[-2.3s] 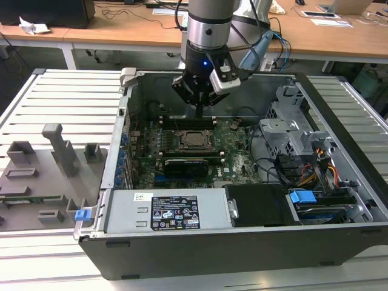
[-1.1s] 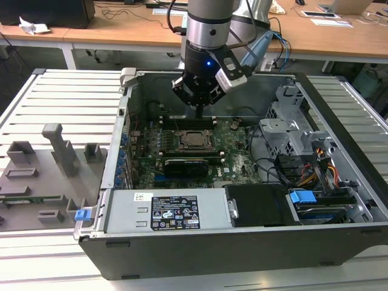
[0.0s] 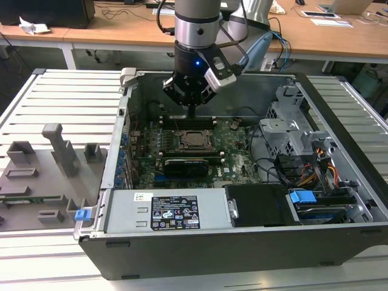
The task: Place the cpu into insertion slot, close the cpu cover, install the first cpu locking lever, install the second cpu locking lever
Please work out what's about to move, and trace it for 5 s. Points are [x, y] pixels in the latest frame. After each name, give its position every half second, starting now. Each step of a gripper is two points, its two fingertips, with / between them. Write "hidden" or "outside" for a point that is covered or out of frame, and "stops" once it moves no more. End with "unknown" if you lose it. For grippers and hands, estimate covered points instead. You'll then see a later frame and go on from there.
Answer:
gripper: [190, 119]/[189, 119] [186, 119]/[185, 119] [182, 119]/[182, 119] [178, 119]/[178, 119] [173, 119]/[172, 119] [169, 119]/[168, 119] [166, 119]/[165, 119] [164, 119]/[164, 119] stops

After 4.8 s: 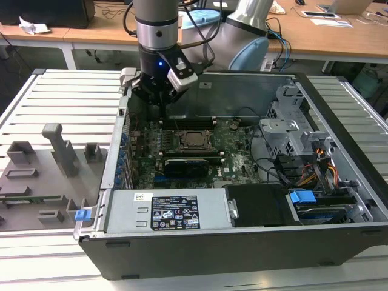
thin metal CPU locking lever: [175, 121] [175, 121] [177, 121] [180, 120] [185, 122] [191, 125] stops
gripper: [162, 117]/[162, 117] [166, 117]/[166, 117] [169, 116]/[168, 116] [175, 116]/[175, 116] [186, 117]/[186, 117] [189, 117]/[188, 117] [189, 117]/[188, 117] [190, 118]/[190, 118] [191, 120]/[191, 120] [193, 123]/[192, 123] [194, 124]/[193, 124]

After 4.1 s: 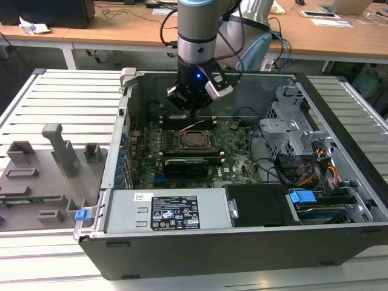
gripper: [191, 121]/[191, 121] [193, 123]/[193, 123] [194, 124]/[193, 124] [196, 124]/[196, 124] [197, 125]/[197, 125] [198, 125]/[198, 125] [199, 127]/[198, 127] [199, 128]/[199, 128] stops

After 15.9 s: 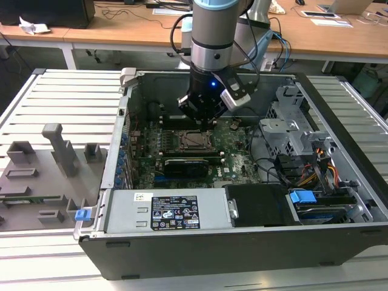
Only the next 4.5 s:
gripper: [203, 132]/[203, 132] [203, 134]/[203, 134] [204, 136]/[203, 136] [204, 137]/[203, 137] [204, 136]/[204, 136] [204, 136]/[204, 136] [204, 137]/[204, 137] [205, 139]/[204, 139] stops

